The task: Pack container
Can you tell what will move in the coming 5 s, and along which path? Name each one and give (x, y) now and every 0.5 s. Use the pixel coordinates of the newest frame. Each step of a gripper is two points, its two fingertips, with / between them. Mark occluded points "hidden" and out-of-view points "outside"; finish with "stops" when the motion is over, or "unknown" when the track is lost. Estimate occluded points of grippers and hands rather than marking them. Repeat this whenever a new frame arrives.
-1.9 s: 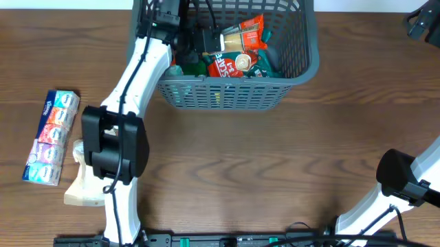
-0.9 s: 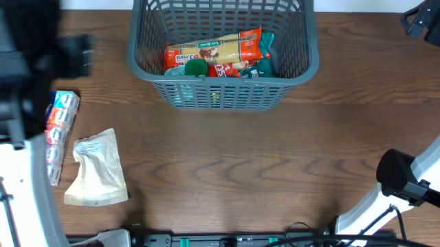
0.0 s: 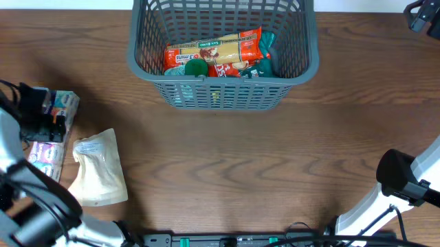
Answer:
multicolour Kleenex tissue pack: (52, 137) (53, 137) (52, 128) (83, 43) (178, 22) (209, 35) (208, 49) stops
robot's left gripper: (30, 130)/(66, 132) (48, 140)/(78, 141) (57, 127)/(63, 126) (59, 17)/(68, 22) outside (207, 31)/(207, 37) (202, 14)/(210, 48) outside/(146, 21) (57, 131)/(105, 120) (67, 178)/(112, 169) (69, 168)/(109, 160)
robot's right gripper: (417, 11)/outside (415, 14)/outside (411, 21)/outside (409, 22)/outside (400, 20)/outside (388, 19)/(430, 35) (388, 18)/(430, 34) (388, 18)/(430, 34) (389, 17)/(431, 32) stops

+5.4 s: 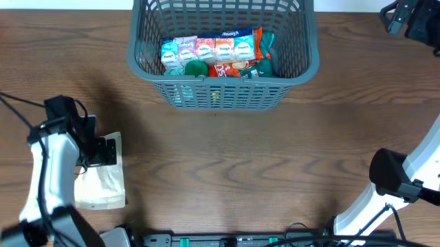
cream plastic pouch: (98, 172) (98, 172) (102, 171) (91, 104) (114, 56) (190, 38) (206, 47) (193, 52) stops
robot's left gripper: (75, 163)/(111, 159) (82, 167)/(115, 163) (103, 161)/(106, 161) (75, 107)/(79, 106) (139, 9)/(144, 13) (207, 4)/(208, 9) (211, 25)/(215, 50) (141, 2)/(176, 34) (35, 53)/(87, 57) (74, 109)/(116, 114) (93, 137)/(130, 145)
robot's right gripper: (391, 15)/(434, 29) (392, 15)/(436, 30) (392, 17)/(436, 31) (392, 18)/(436, 32) (391, 19)/(435, 33) (391, 21)/(435, 35) (391, 21)/(434, 35) (390, 21)/(435, 33) (353, 19)/(399, 24) (340, 56)/(386, 62) (312, 100)/(349, 107)

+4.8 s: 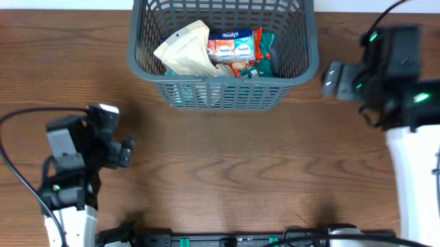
robot's left gripper: (89, 131)/(127, 139) (92, 135)/(129, 144) (92, 135)/(129, 144) (92, 135)/(129, 144) (92, 136)/(129, 144) (92, 136)/(129, 144) (92, 136)/(129, 144) (92, 136)/(129, 144) (92, 136)/(129, 144) (107, 138)/(147, 146) (105, 133)/(144, 132)
robot's right gripper: (327, 78)/(370, 85) (307, 119)/(342, 125) (307, 118)/(342, 124) (311, 117)/(347, 123) (312, 148)/(347, 153) (313, 131)/(351, 131) (304, 139)/(341, 136) stops

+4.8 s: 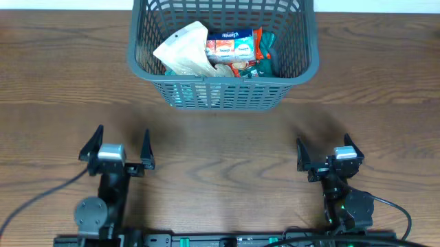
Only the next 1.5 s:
robot's left gripper: (104, 126)/(145, 129) (112, 139)/(149, 138) stops

